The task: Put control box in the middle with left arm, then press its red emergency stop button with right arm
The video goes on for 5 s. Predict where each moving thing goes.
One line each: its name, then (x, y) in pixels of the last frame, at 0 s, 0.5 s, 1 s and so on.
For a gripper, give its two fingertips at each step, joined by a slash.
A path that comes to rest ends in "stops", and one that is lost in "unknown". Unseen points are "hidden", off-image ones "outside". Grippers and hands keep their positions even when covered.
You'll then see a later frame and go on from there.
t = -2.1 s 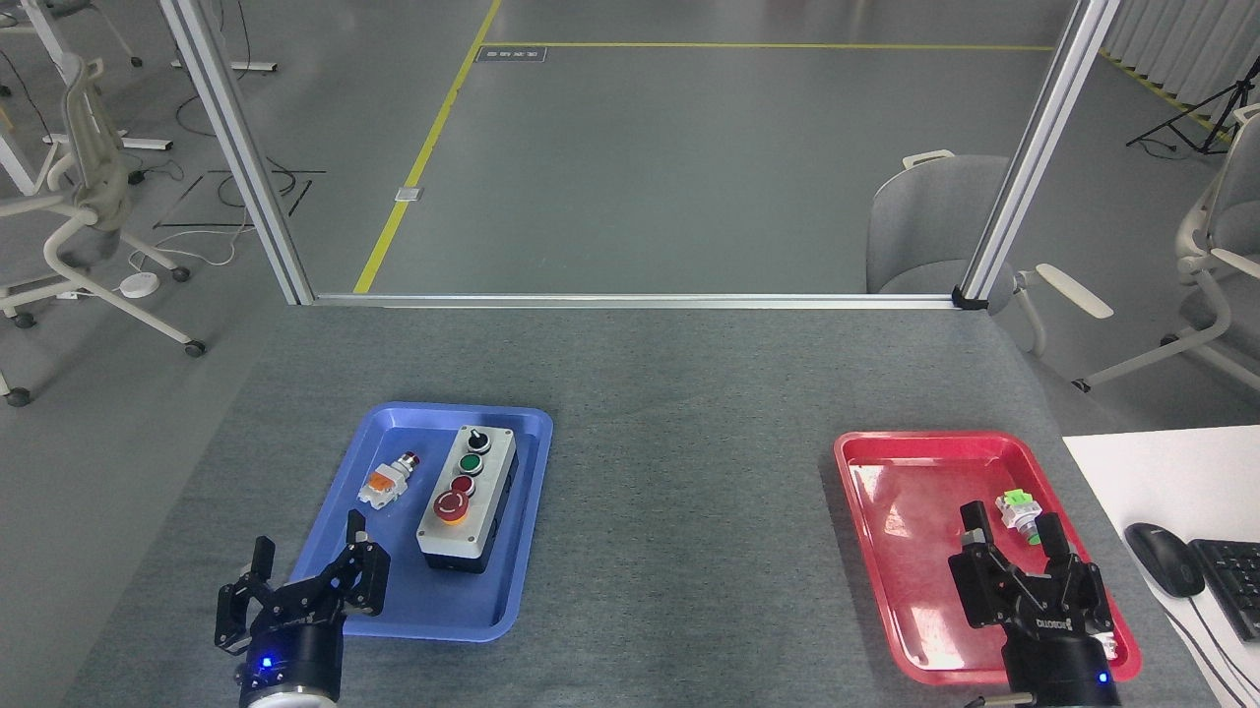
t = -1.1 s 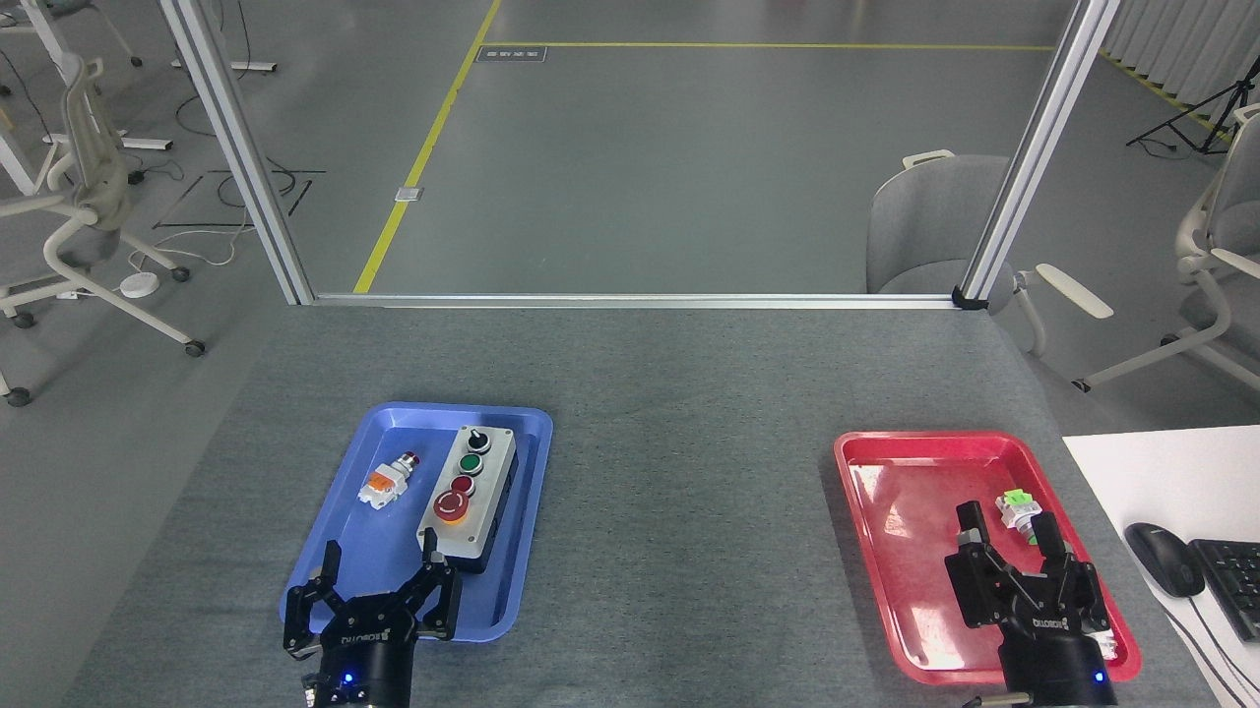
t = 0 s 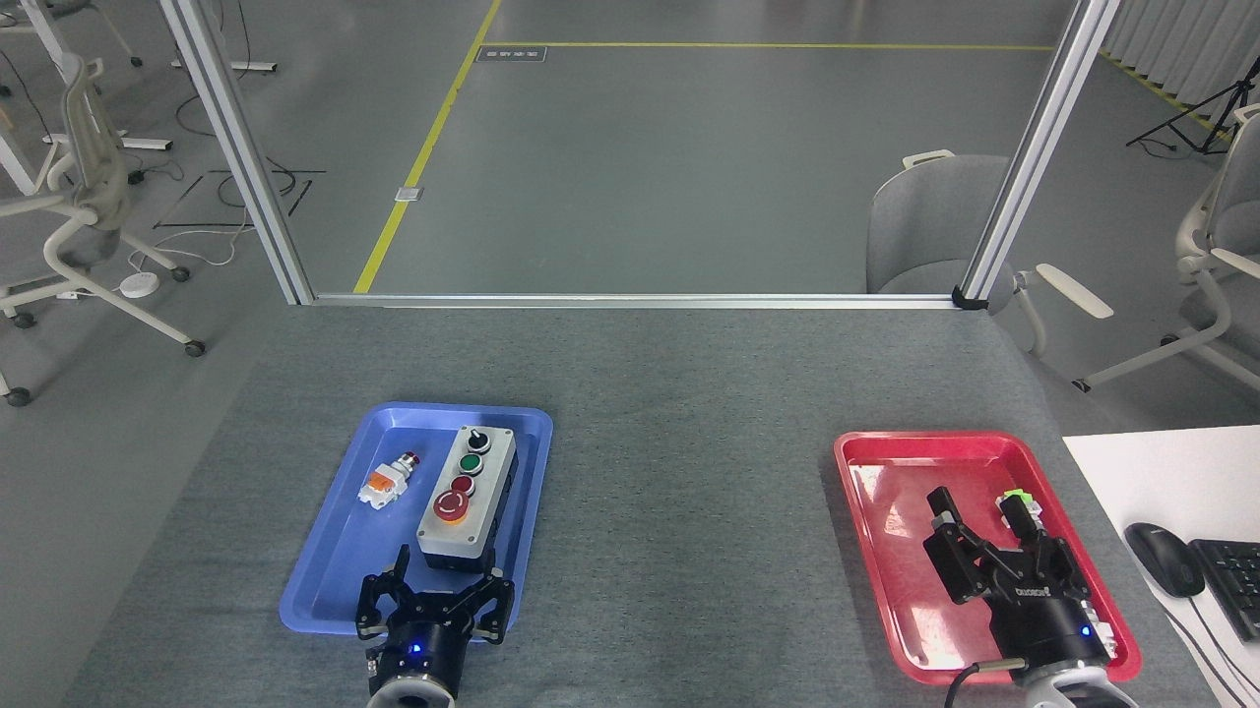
gray control box with buttons: (469, 498) (469, 496) (470, 487) (470, 481) (470, 478) (459, 466) (451, 467) stops
robot's left gripper: (404, 548)/(482, 549) (421, 544)/(497, 546) (412, 524)/(485, 526) (403, 510)/(476, 512) (427, 493)/(462, 494) (445, 477)/(445, 477) (432, 460)/(432, 460) (431, 515)/(431, 515) (404, 512)/(460, 512) (400, 508)/(465, 507) (408, 500)/(472, 499)

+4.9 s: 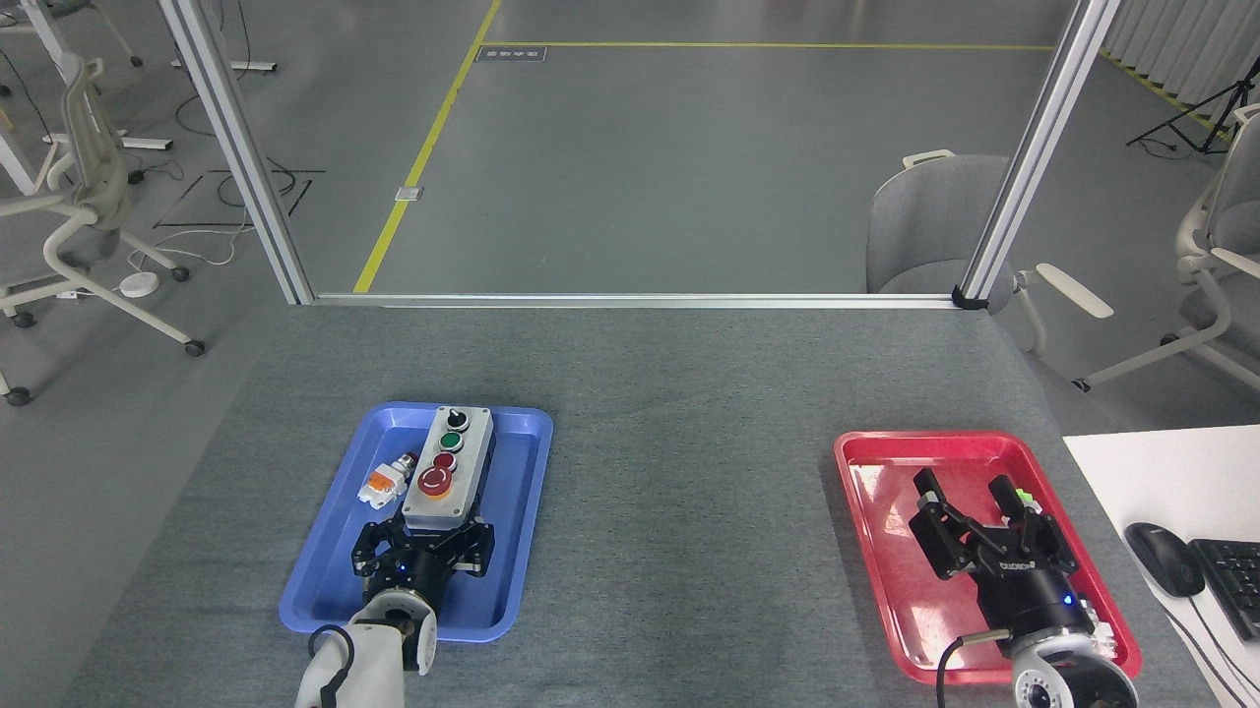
gray control box with buttons: (449, 476) (466, 474) (459, 443) (518, 402) (668, 470) (694, 514) (700, 517) (704, 526) stops
robot's left gripper: (405, 504)/(470, 503) (458, 496)/(458, 496) (451, 468)/(451, 468) (500, 426)/(500, 426) (657, 492)/(657, 492) (677, 532)/(678, 532) (651, 524)/(704, 554) (660, 529)/(727, 566) (548, 565)/(616, 602) (327, 485)/(409, 495) (248, 439)/(333, 426)
robot's right gripper: (990, 479)/(922, 475) (990, 480)/(922, 476) (990, 479)/(922, 475) (988, 480)/(920, 477) (982, 482)/(914, 479) (980, 479)/(912, 478) (969, 479)/(902, 479) (965, 479)/(898, 479) (969, 473)/(910, 475) (891, 452)/(891, 452) (766, 458)/(766, 458)

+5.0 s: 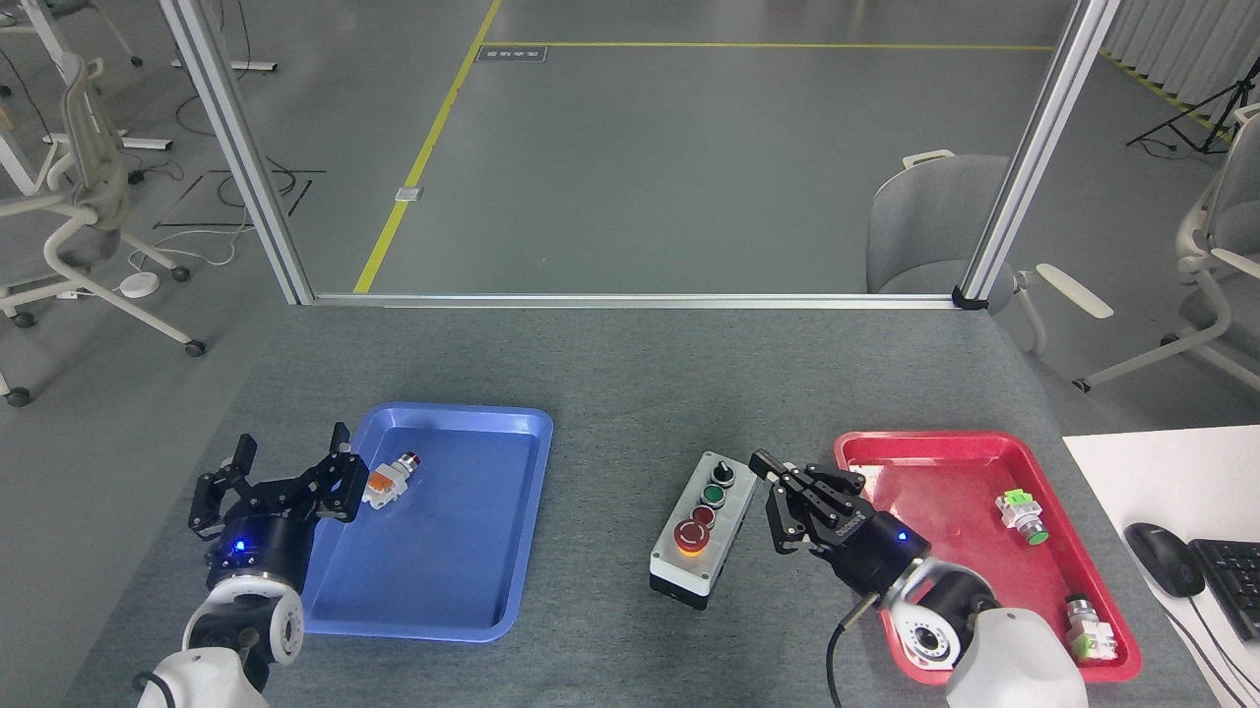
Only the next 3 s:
robot's left gripper: (248, 439)/(333, 426) (244, 437)/(329, 423) (246, 435)/(330, 421) (279, 458)/(361, 444) (321, 506)/(397, 490) stops
robot's right gripper: (753, 461)/(753, 461) (688, 500)/(688, 500) (674, 525)/(674, 525) (674, 534)/(674, 534) (754, 430)/(692, 446) (865, 393)/(801, 388) (946, 454)/(872, 450)

